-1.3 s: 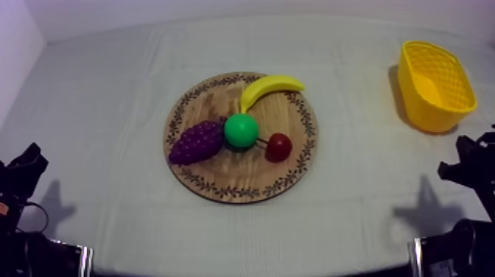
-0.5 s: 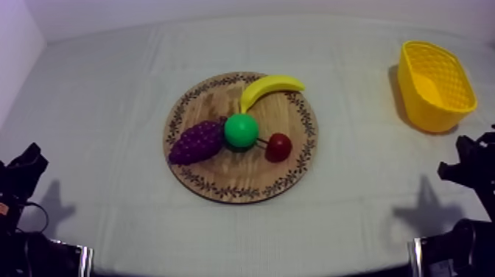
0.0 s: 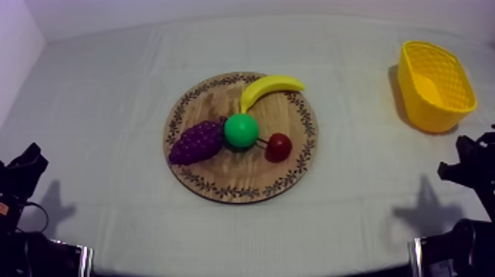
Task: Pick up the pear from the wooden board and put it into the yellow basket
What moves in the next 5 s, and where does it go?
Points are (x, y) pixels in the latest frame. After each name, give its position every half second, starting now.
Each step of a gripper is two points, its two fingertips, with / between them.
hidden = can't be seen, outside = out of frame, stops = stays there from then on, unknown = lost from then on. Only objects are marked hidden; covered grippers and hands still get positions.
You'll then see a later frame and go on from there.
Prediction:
robot's right gripper: (461, 144)/(462, 144) (461, 144)/(462, 144) (458, 136)/(459, 136) (452, 78)/(453, 78) (386, 34)/(386, 33) (299, 93)/(306, 88) (268, 122)/(301, 100) (261, 134)/(299, 104) (248, 136)/(283, 103) (240, 146)/(273, 111) (232, 144)/(265, 110)

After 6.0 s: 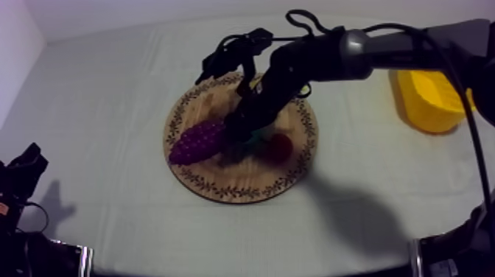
round green toy pear: (247, 132) (280, 59) (376, 7) (427, 19) (432, 48) (436, 78) (430, 103) (425, 99) (421, 94) stops
robot's right gripper: (238, 136)/(261, 114) (257, 79)/(283, 61) outside (436, 43)/(462, 49) (429, 73)/(454, 79) (422, 81)/(448, 86) (414, 79)/(450, 85) (425, 78)/(439, 80) (434, 86)/(435, 86) (440, 117)/(441, 117) (454, 136)/(454, 136)

